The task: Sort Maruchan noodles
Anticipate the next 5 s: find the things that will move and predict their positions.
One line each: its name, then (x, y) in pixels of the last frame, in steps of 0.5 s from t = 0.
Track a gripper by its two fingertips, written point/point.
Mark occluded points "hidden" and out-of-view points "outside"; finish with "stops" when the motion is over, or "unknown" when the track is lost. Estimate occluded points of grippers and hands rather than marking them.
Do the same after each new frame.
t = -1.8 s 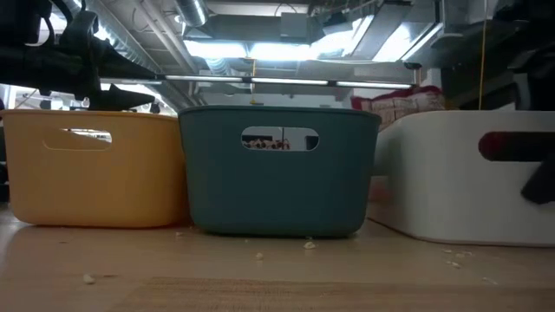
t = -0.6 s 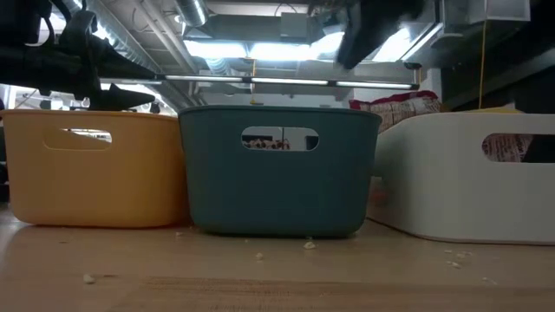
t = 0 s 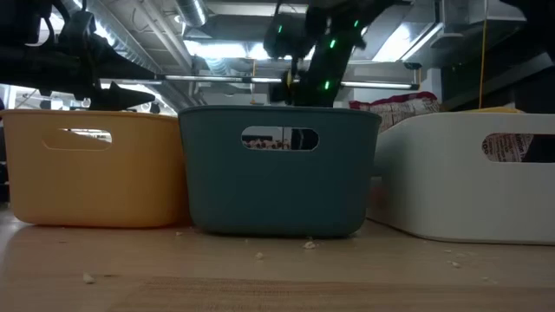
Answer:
orange Maruchan noodle packet: hidden hidden hidden hidden hidden hidden hidden (298, 155) (285, 107) (279, 42) (276, 61)
robot's right gripper: (302, 156)/(297, 147) (307, 185)/(305, 176) (310, 181)/(310, 180) (302, 144)/(302, 144) (316, 108)/(315, 106) (317, 158)/(324, 154) (310, 194)/(319, 193) (314, 187)/(315, 187) (303, 129)/(303, 130) (290, 21)/(295, 29) (280, 51)/(286, 57)

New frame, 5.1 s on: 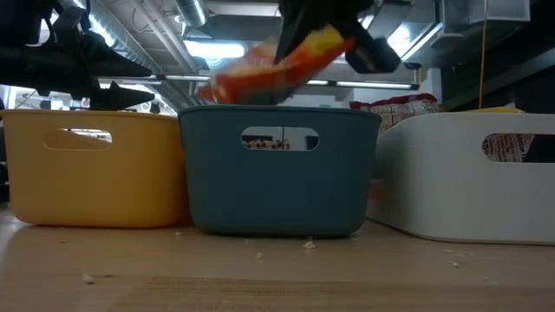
teal plastic bin: (280, 171) (280, 171) (281, 171) (282, 171) (282, 171) (282, 171) (282, 171) (282, 171) (282, 171) (280, 160) (282, 152)
robot's right gripper: (274, 65)/(281, 71) (274, 74)/(301, 99) (288, 32)/(302, 53) (265, 106)/(285, 118) (256, 174)/(279, 180) (261, 176)/(272, 181) (266, 172)/(266, 172) (263, 129)/(263, 130) (301, 176)/(308, 176) (281, 187)/(285, 184) (281, 184)/(281, 184)

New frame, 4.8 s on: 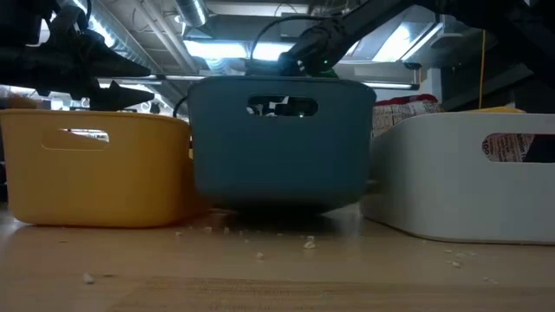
teal plastic bin: (281, 145) (283, 163) (284, 171) stops
robot's right gripper: (283, 191)/(283, 191) (274, 165)/(274, 165) (257, 123)/(258, 123) (204, 150)/(229, 154) (220, 173)/(246, 178) (236, 181)/(237, 181) (242, 153)/(242, 153) (285, 130)/(288, 132) (286, 179)/(289, 173) (291, 198)/(289, 193) (290, 190)/(290, 189)

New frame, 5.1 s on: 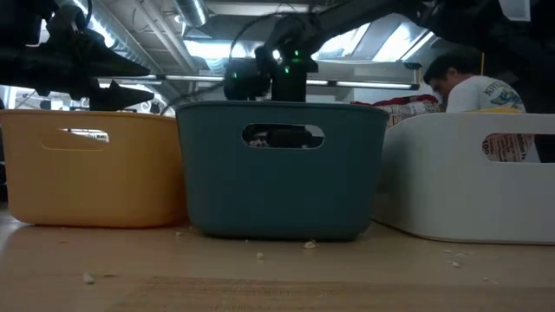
orange Maruchan noodle packet: hidden (248, 146) (255, 91) (273, 54) (290, 120) (284, 153) stops
robot's left gripper: (153, 95)/(148, 74) (153, 95)/(148, 74) (153, 95)/(148, 74) (153, 95)/(148, 73) (153, 95)/(148, 73) (153, 95)/(148, 73) (152, 96)/(149, 73) (154, 99)/(153, 76) (155, 102)/(155, 81) (166, 103)/(178, 95) (178, 146)/(191, 143)
robot's right gripper: (286, 180)/(286, 180) (274, 123)/(274, 123) (303, 72)/(303, 72) (330, 44)/(330, 45) (351, 96)/(353, 97) (299, 74)/(321, 95) (253, 54)/(271, 78) (220, 100)/(233, 105) (235, 147)/(248, 147) (273, 86)/(281, 89) (305, 43)/(312, 49)

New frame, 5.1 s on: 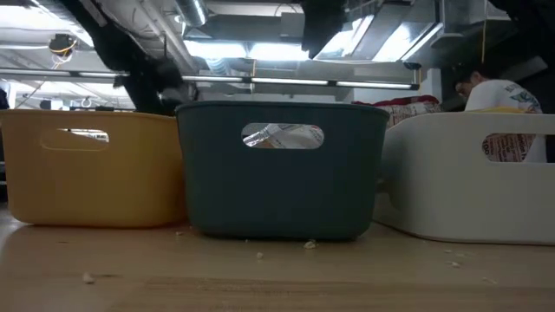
orange Maruchan noodle packet: (284, 153) (289, 151) (295, 149) stops
robot's left gripper: (175, 157)/(188, 155) (205, 195)/(218, 184) (231, 172)/(240, 157) (203, 150)/(214, 136) (138, 187)/(153, 178) (154, 198)/(169, 185) (160, 197)/(175, 185) (161, 196)/(176, 185) (161, 196)/(176, 185) (171, 189)/(185, 177) (176, 186)/(189, 173)
robot's right gripper: (307, 40)/(315, 46) (311, 38)/(318, 47) (267, 62)/(276, 74) (229, 106)/(247, 120) (219, 132)/(238, 145) (221, 146)/(241, 157) (220, 162)/(239, 172) (227, 167)/(229, 168) (222, 143)/(222, 143) (219, 126)/(221, 127) (242, 148)/(257, 145)

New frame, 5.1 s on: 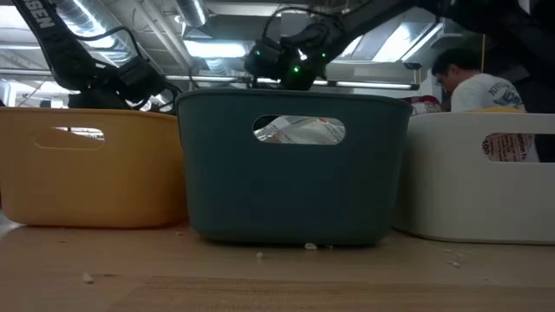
robot's left gripper: (176, 186)/(189, 174) (186, 178)/(197, 167) (202, 192)/(212, 180) (227, 190)/(235, 176) (239, 189)/(247, 175) (240, 188)/(247, 172) (245, 168)/(251, 149) (247, 168)/(252, 149) (246, 161)/(250, 142) (232, 114)/(234, 93) (217, 123)/(221, 105)
robot's right gripper: (249, 152)/(265, 151) (257, 165)/(275, 170) (266, 170)/(279, 173) (291, 178)/(300, 180) (295, 179)/(299, 180) (298, 178)/(298, 178) (305, 158)/(305, 158) (306, 129)/(306, 129) (291, 106)/(291, 106) (268, 53)/(268, 53) (350, 132)/(348, 128)

